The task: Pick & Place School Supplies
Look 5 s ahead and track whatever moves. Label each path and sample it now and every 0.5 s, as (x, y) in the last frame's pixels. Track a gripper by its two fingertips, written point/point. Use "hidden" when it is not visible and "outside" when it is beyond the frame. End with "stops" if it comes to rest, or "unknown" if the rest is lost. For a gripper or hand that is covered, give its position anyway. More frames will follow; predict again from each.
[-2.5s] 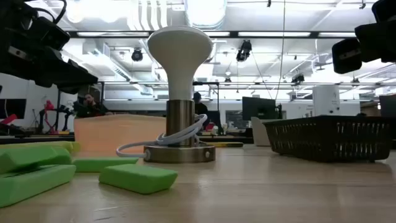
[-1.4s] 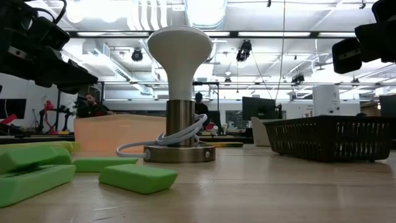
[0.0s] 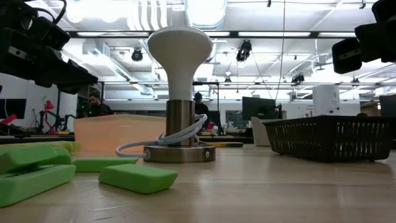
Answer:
robot's left gripper: (93, 90)/(88, 88) (93, 90)/(88, 88) (93, 90)/(88, 88) (93, 90)/(88, 88) (99, 91)/(96, 89) (104, 88)/(103, 86) (102, 72)/(101, 69) (98, 54)/(99, 49) (102, 45)/(102, 39) (100, 51)/(101, 41) (97, 54)/(98, 43)

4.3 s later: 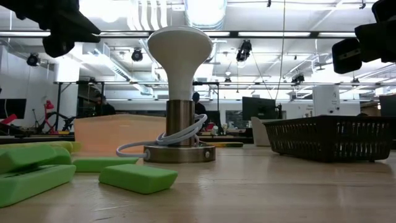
robot's left gripper: (101, 49)/(102, 42) (98, 53)/(99, 43) (98, 55)/(99, 45) (100, 54)/(102, 43) (102, 52)/(104, 40) (106, 45)/(106, 32) (109, 54)/(108, 42) (89, 78)/(89, 69) (62, 117)/(62, 108) (65, 135)/(62, 130) (64, 146)/(61, 143)

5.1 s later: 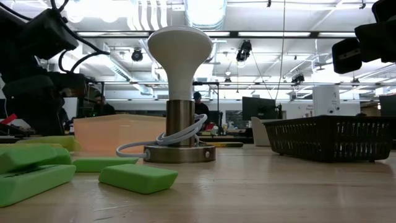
yellow-handled pliers: (40, 146) (40, 143) (49, 122) (79, 75) (122, 37) (151, 24) (166, 19) (181, 13) (183, 13) stops
robot's left gripper: (63, 149)/(60, 146) (62, 150)/(62, 149) (73, 134)/(73, 132) (114, 73)/(114, 70) (133, 34)/(134, 33) (166, 12)/(167, 11) outside outside (191, 1)/outside (190, 4)/(191, 3) (190, 5)/(191, 4)
robot's right gripper: (360, 30)/(360, 30) (360, 30)/(360, 30) (360, 30)/(360, 30) (360, 30)/(360, 30) (360, 30)/(360, 30) (360, 30)/(360, 30) (371, 25)/(371, 25) (370, 25)/(370, 25) (367, 26)/(367, 26) (367, 26)/(367, 26) (332, 9)/(332, 9)

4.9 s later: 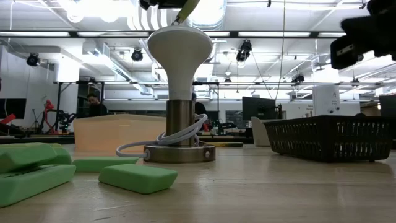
robot's left gripper: (190, 5)/(191, 4) (189, 7)/(191, 6) (194, 7)/(195, 6) (191, 13)/(191, 13) (187, 10)/(187, 9) (186, 10)/(187, 9) (186, 10)/(187, 10) (185, 12)/(186, 11) (187, 8)/(188, 7) (189, 5)/(190, 3) (190, 1)/outside
robot's right gripper: (340, 23)/(340, 23) outside outside outside outside outside outside outside outside outside outside

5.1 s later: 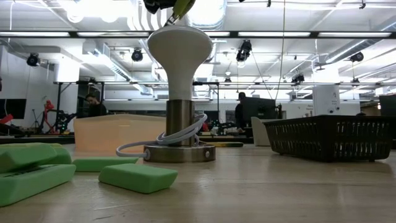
yellow-handled pliers: (178, 12) (177, 11) (177, 11) (179, 12) (185, 13) (188, 14) (202, 19) (236, 45) (270, 71) (299, 100) (300, 118)
robot's left gripper: (190, 1)/outside outside outside outside (191, 1)/outside (189, 3)/outside (162, 7)/(168, 9) (170, 1)/outside (170, 12)/(173, 11) (172, 4)/(175, 2) (171, 5)/(175, 2)
robot's right gripper: outside outside outside outside outside outside outside (236, 30)/(239, 31) (263, 51)/(266, 52) (282, 90)/(285, 90) (287, 108)/(290, 109)

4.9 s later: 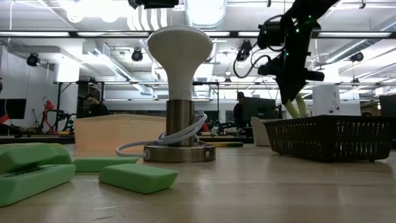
yellow-handled pliers: (299, 116) (301, 126) hidden hidden hidden hidden hidden hidden hidden hidden hidden
robot's left gripper: (171, 5)/(175, 2) (171, 6)/(175, 4) (171, 6)/(175, 4) (169, 16)/(172, 15) (155, 42)/(159, 37) (123, 61)/(123, 52) (91, 77)/(89, 69) (61, 109)/(55, 100) (52, 130)/(46, 125) (41, 148)/(32, 146) (39, 156)/(31, 155)
robot's right gripper: (284, 105)/(286, 105) (284, 113)/(287, 114) (277, 112)/(283, 112) (246, 88)/(250, 90) (216, 37)/(217, 38) (209, 10)/(210, 13) (210, 1)/(210, 5) (210, 3)/(210, 7) (210, 4)/(211, 8) (212, 9)/(212, 12) (212, 9)/(212, 12)

